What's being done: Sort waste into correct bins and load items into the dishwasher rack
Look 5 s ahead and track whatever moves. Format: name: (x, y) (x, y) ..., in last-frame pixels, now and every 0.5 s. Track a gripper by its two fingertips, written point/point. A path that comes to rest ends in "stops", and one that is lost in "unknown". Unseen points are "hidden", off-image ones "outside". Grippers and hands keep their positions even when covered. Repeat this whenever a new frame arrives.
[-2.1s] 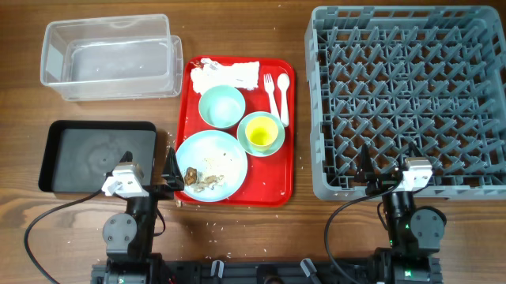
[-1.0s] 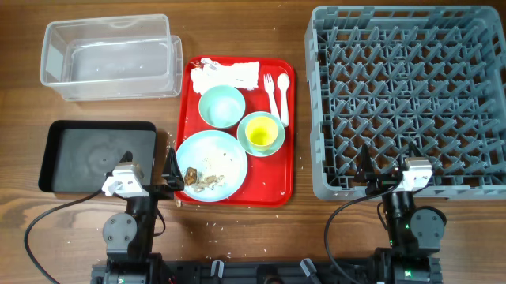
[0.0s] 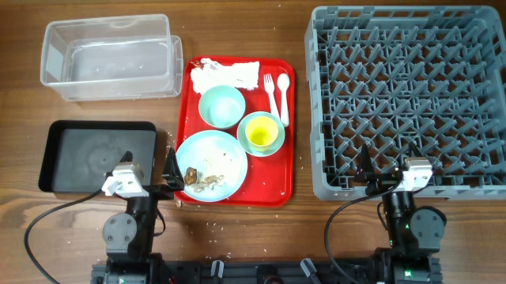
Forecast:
white paper napkin: (227, 76) (227, 76) (227, 76) (227, 76) (227, 76) (227, 76) (227, 76) (228, 76) (225, 77) (219, 75) (220, 68)
robot's left gripper: (131, 152)/(170, 149) (136, 151)/(175, 150) (158, 146)/(188, 152) (169, 121)/(202, 112) (193, 133)/(227, 119) (188, 68)/(226, 54) (198, 73)/(224, 65) (208, 77)/(218, 74) (211, 75)/(211, 75) (210, 64)/(210, 64) (211, 44)/(211, 44)

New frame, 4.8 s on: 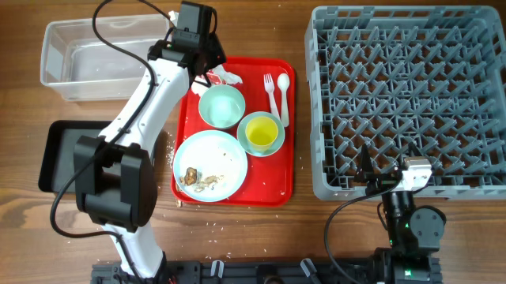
white paper napkin: (218, 72) (222, 59) (228, 35) hidden (108, 66) stops
red candy wrapper: (207, 76) (204, 76) (199, 75) (197, 74) (197, 74) (200, 77) hidden hidden (129, 70) stops
robot's left gripper: (210, 53)/(210, 53) (217, 39)/(217, 39) (199, 6)/(199, 6) (105, 32)/(119, 17) (168, 49)/(197, 26) (195, 82)/(216, 66) (206, 81)/(211, 78) (198, 52)/(198, 52) (116, 58)/(128, 37) (192, 62)/(207, 49) (200, 80)/(215, 69)

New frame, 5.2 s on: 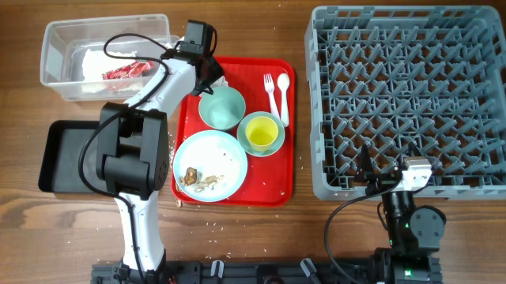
crumpled white tissue: (208, 79) (211, 79) (209, 57) hidden (134, 75) stops
robot's left gripper: (201, 83)/(215, 72) (208, 80)/(208, 80) (194, 52)/(194, 52) (117, 63)/(129, 46) (115, 77)/(135, 49) (153, 81)/(182, 56) (186, 107)/(223, 88) (181, 110)/(212, 84) (173, 115)/(204, 89) (176, 116)/(206, 90) (189, 121)/(208, 105)

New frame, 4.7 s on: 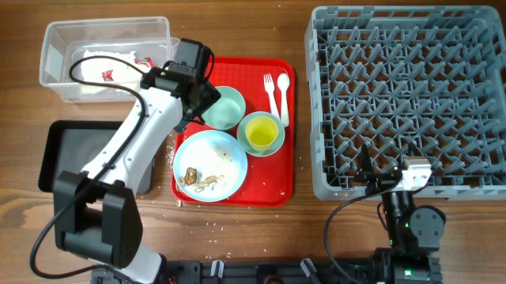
robot's left gripper: (182, 118)/(207, 98) (184, 122)/(205, 104) (117, 147)/(145, 115) (91, 156)/(113, 120) stops
robot's right gripper: (365, 146)/(408, 144) (365, 146)/(408, 144) (365, 146)/(408, 144) (367, 143)/(411, 141) (376, 139)/(369, 143) (370, 123)/(381, 113) (301, 83)/(323, 74) (265, 111)/(301, 103) (259, 105)/(296, 106) (248, 117)/(285, 109) (242, 139)/(262, 131)

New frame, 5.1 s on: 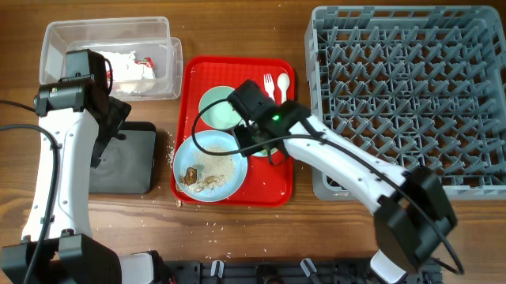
yellow cup: hidden hidden hidden hidden hidden (361, 53) (381, 64) (369, 85) (367, 86) (371, 89) (380, 94)
robot's right gripper: (242, 143)/(260, 135) (245, 140)/(257, 135) (245, 143)/(250, 140) (250, 143)/(250, 142) (268, 86)/(269, 86) (372, 40)/(372, 40) (389, 61)/(389, 62) (381, 77)/(381, 77) (382, 74)/(382, 74) (384, 84)/(384, 87) (425, 86)/(433, 96)

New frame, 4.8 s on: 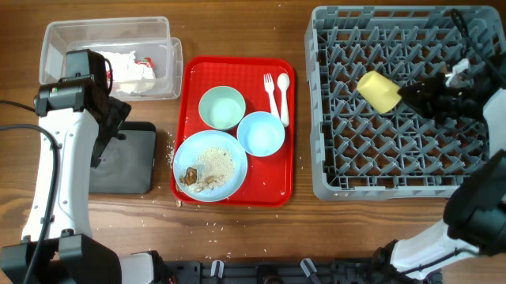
yellow cup: (379, 92) (380, 99) (381, 104) (383, 105) (382, 107) (384, 110) stops
robot's right gripper: (401, 92)/(403, 97) (406, 68)/(408, 69) (381, 88)/(382, 88) (407, 94)/(408, 95) (390, 86)/(391, 86) (400, 103)/(400, 103) (383, 108)/(383, 108) (389, 101)/(390, 101) (408, 102)/(408, 102) (317, 80)/(354, 82) (238, 122)/(273, 111)

